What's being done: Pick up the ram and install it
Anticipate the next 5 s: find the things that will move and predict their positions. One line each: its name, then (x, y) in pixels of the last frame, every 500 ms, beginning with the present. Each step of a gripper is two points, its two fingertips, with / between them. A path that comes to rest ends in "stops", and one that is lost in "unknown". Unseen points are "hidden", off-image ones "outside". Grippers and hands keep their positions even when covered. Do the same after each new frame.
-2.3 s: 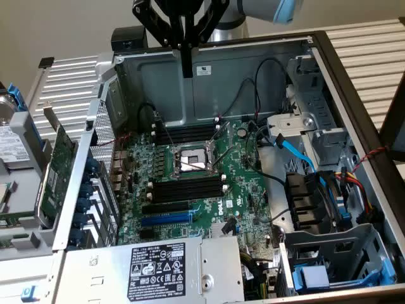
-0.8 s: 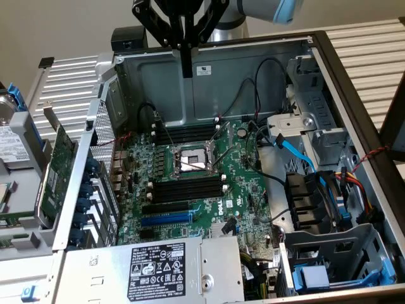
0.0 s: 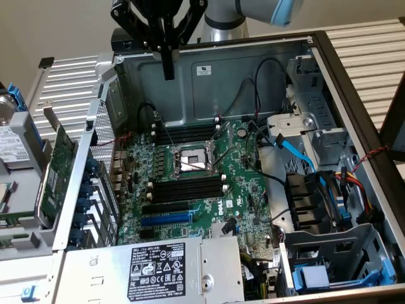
black two-finger gripper: (167, 80)/(172, 79) (151, 81)/(156, 81) (136, 83)/(141, 83) (122, 85)/(127, 84) (104, 87)/(109, 86) (85, 89)/(90, 89) (69, 92)/(74, 91) (54, 95)/(59, 94) (38, 99)/(44, 98) (22, 104)/(28, 103) (7, 109)/(12, 108)

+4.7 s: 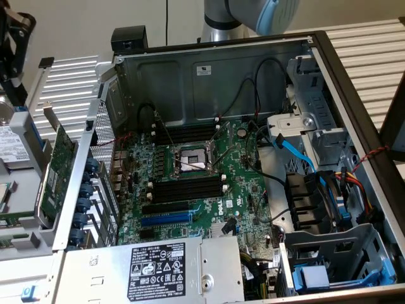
black two-finger gripper: (16, 106)/(22, 105) (1, 111)/(6, 110) outside outside outside outside outside outside outside outside outside

